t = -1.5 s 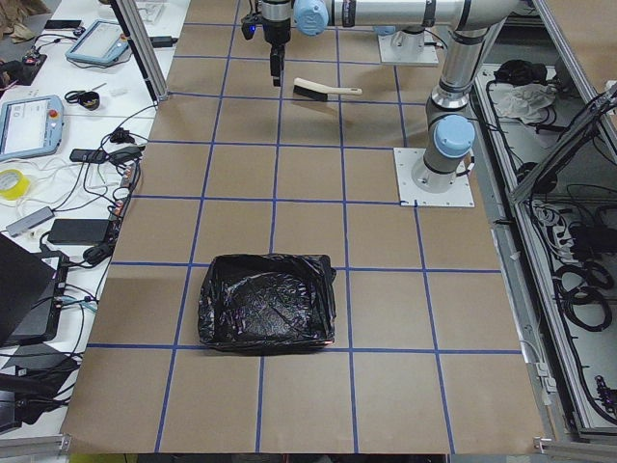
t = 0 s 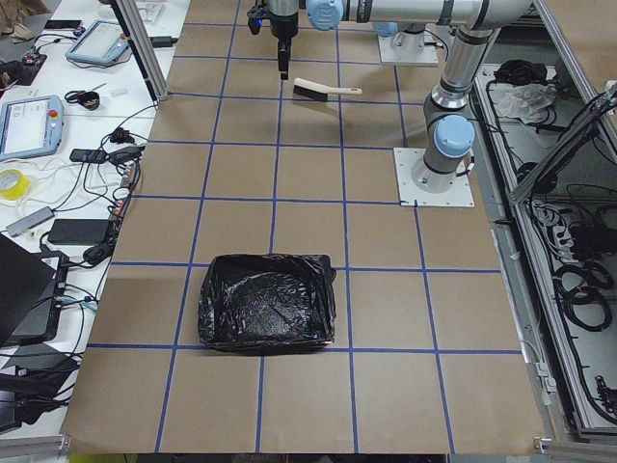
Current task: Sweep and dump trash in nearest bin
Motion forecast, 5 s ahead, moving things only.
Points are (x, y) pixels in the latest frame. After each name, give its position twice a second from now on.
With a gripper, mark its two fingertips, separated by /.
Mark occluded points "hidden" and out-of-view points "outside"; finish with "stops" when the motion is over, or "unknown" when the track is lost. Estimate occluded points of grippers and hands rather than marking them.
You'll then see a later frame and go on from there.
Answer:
beige dustpan: hidden hidden hidden hidden hidden hidden hidden (219, 24) (232, 46) (246, 68) (255, 85)
robot's right gripper: outside outside outside outside outside outside outside (259, 26)/(259, 22) (274, 58)/(275, 54) (284, 69)/(285, 65) (286, 75)/(286, 70)

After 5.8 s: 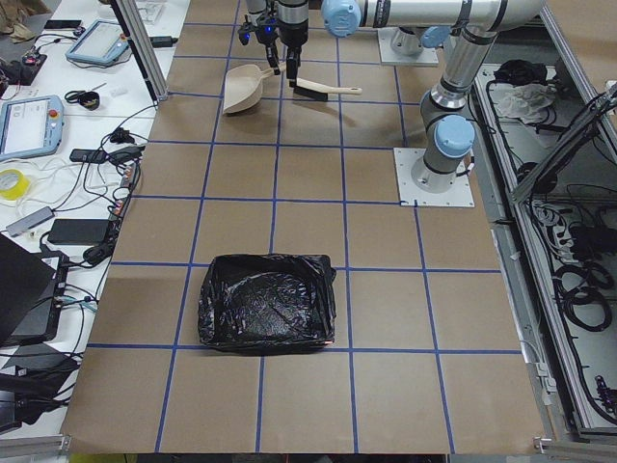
robot's right gripper: (280, 77)/(280, 73) (279, 78)/(279, 73) (279, 78)/(279, 73) (279, 79)/(280, 74) (280, 81)/(281, 75) (277, 70)/(278, 57) (275, 29)/(277, 17) outside outside outside outside

